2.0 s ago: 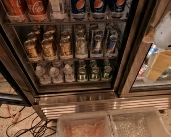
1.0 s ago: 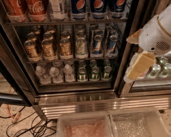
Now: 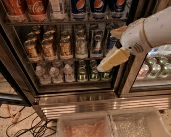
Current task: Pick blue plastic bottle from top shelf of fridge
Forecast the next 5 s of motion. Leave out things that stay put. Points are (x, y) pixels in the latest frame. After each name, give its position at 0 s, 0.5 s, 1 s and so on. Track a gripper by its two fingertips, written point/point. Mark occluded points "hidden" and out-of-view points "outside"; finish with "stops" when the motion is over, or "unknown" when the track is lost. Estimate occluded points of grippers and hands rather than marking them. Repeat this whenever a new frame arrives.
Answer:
robot gripper with yellow fingers: (98, 69)/(110, 32) (85, 62)/(100, 24) (78, 62)/(93, 24) (63, 56)/(83, 20) (52, 49)/(77, 15) (43, 42)/(73, 10) (39, 39)/(70, 7) (31, 35)/(66, 9) (29, 31)/(66, 9) (29, 26)/(68, 7) (29, 22)/(68, 5)

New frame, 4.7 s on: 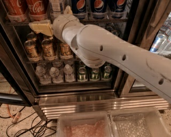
robot gripper with yellow fingers: (29, 24)/(68, 6) (28, 21)/(68, 5) (28, 20)/(67, 5) (28, 17)/(68, 4) (29, 13)/(69, 1) (34, 11)/(66, 1) (34, 11)/(68, 1) (38, 8)/(67, 1) (40, 7)/(67, 1) (43, 5)/(69, 0) (46, 4)/(70, 0)

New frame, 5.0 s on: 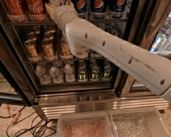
plastic bottle with white and blue label: (57, 7) (57, 7) (58, 7) (58, 7) (58, 6) (58, 6) (57, 3) (57, 1) hidden hidden hidden
robot gripper with yellow fingers: (46, 4)/(70, 0) (46, 3)/(69, 0) (47, 2)/(68, 0) (48, 2)/(68, 0) (48, 2)/(68, 0) (48, 1)/(67, 0) (47, 0)/(67, 0) (47, 0)/(66, 0) (46, 0)/(66, 0) (45, 0)/(64, 0) (42, 0)/(62, 0)

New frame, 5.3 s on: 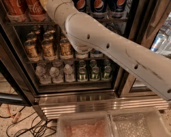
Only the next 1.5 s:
plastic bottle with white and blue label: hidden (51, 2) (52, 3) (54, 5)
robot gripper with yellow fingers: (40, 0)/(60, 0) (40, 1)/(60, 0) (41, 5)/(61, 2) (42, 10)/(63, 3)

